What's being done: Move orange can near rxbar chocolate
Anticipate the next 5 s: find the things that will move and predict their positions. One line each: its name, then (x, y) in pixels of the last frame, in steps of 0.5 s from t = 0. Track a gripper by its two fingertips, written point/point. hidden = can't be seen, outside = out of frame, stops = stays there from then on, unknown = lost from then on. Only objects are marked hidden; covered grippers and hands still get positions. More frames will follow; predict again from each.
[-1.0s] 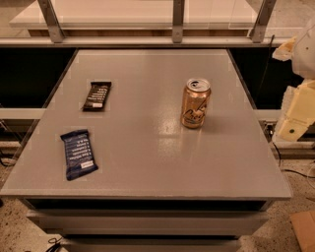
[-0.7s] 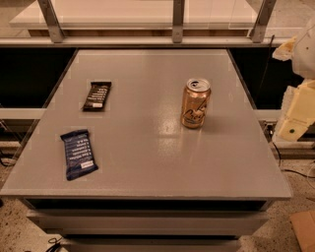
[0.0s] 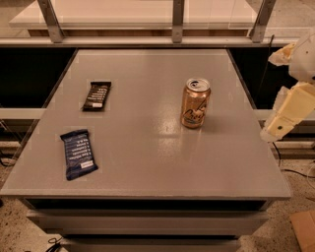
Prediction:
orange soda can: (195, 103) (195, 103) (195, 103) (195, 103) (195, 103) (195, 103) (195, 103) (195, 101) (195, 99) (194, 93) (193, 84)
robot gripper: (263, 137)/(270, 60) (250, 139)/(259, 68) (236, 141)/(249, 77) (224, 140)/(241, 81) (217, 135)/(236, 77) (209, 132)/(225, 76) (202, 128)/(215, 75) (195, 119)/(208, 79) (188, 110)/(201, 84) (187, 104)/(201, 78) (186, 95)/(200, 68)

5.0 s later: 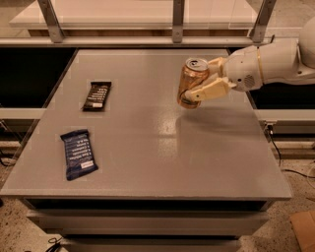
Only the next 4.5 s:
orange soda can: (193, 84) (176, 70) (164, 66) (154, 66) (138, 67) (125, 68) (117, 71) (115, 73) (113, 75) (114, 75)
robot gripper: (186, 95)/(200, 68) (171, 83)/(183, 54) (158, 78)/(170, 50) (149, 78)/(159, 50) (135, 78)/(142, 52) (122, 79)/(128, 54) (114, 81)/(120, 57) (111, 82)/(117, 59) (109, 84)/(115, 62) (109, 84)/(116, 62)

